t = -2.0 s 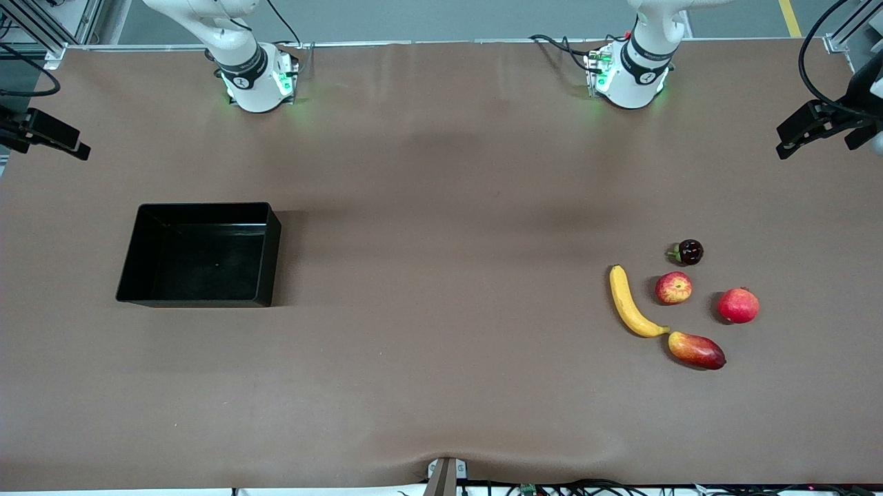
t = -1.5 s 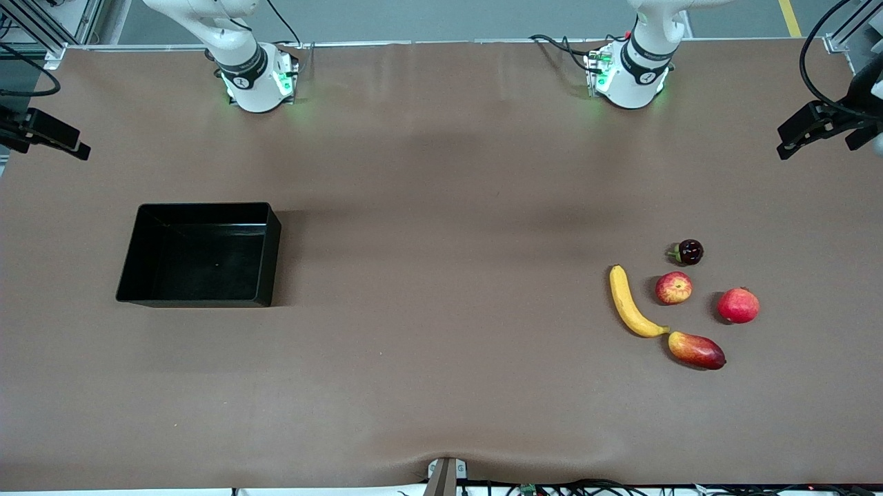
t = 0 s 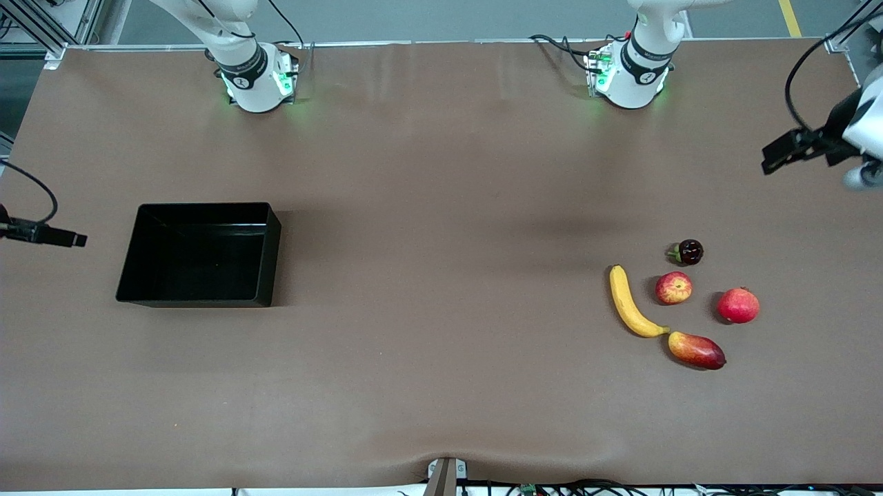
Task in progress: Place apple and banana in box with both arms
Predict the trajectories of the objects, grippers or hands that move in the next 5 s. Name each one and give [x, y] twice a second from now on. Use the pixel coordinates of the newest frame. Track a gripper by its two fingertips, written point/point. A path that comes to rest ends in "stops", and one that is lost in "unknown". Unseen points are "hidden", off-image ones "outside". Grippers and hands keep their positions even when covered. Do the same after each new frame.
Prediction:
black box: [200, 255] [200, 255] [200, 255] [200, 255] [198, 263] [208, 252] [270, 250] [364, 253] [438, 255] [451, 254] [464, 252]
red-yellow apple: [673, 288] [673, 288] [673, 288] [673, 288] [674, 288] [689, 282] [732, 251] [744, 242] [742, 234] [704, 228] [666, 222]
robot's left gripper: [765, 171]/[824, 163] [721, 248]/[767, 241] [685, 275]/[725, 270] [665, 292]/[701, 288] [659, 290]/[686, 287] [672, 285]/[701, 282] [713, 252]/[746, 248] [716, 245]/[750, 241] [734, 238]/[769, 234] [743, 235]/[778, 230] [663, 230]/[696, 223]
robot's right gripper: [39, 231]/[82, 240] [61, 269]/[100, 275] [87, 269]/[121, 273] [122, 263]/[132, 264] [128, 266]/[130, 266] [130, 262]/[132, 262] [198, 265]/[200, 264] [296, 262]/[298, 262] [384, 258]/[386, 258] [390, 258]/[403, 260] [324, 257]/[364, 265]

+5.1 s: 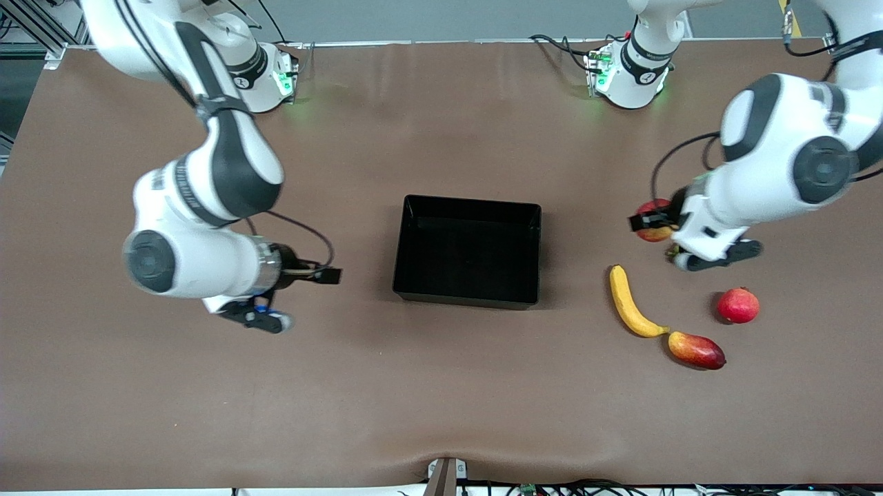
red-yellow apple: [655, 220] hidden hidden hidden hidden [504, 248] stops
yellow banana: [632, 304] [632, 304] [632, 304] [632, 304] [632, 304] [632, 304] [632, 304] [632, 304] [632, 304] [628, 303] [588, 277]
robot's left gripper: [634, 226]/[666, 218] [531, 226]/[560, 215] [496, 241]/[522, 229] [489, 252]/[514, 242] [485, 255]/[517, 242] [520, 249]/[559, 230] [646, 308]/[680, 283] [628, 329]/[655, 307] [615, 312]/[640, 293] [622, 310]/[634, 302] [576, 281]/[591, 274]
robot's right gripper: [298, 263]/[338, 273] [181, 245]/[227, 259] [72, 195]/[128, 205] [26, 163]/[83, 173] [23, 158]/[81, 165] [15, 158]/[74, 165] [17, 158]/[76, 165] [18, 158]/[77, 165] [20, 163]/[80, 166] [31, 165]/[89, 164] [31, 165]/[89, 164]

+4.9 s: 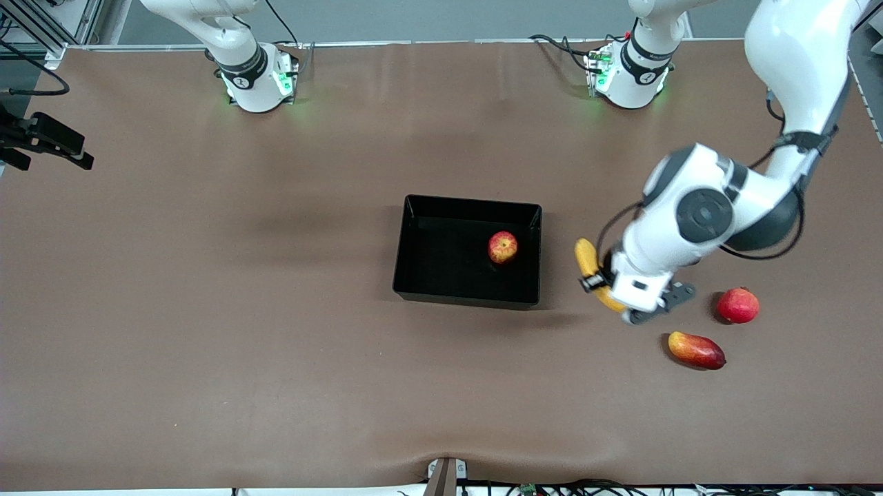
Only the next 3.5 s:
yellow banana: [602, 282] [504, 248] [469, 252] [449, 254] stops
robot's left gripper: [588, 287]/[603, 280] [486, 246]/[502, 242] [443, 249]/[458, 246] [431, 254]/[445, 252] [425, 256]/[447, 253] [481, 267]/[525, 255] [676, 242]/[737, 231] [743, 187]/[804, 178]

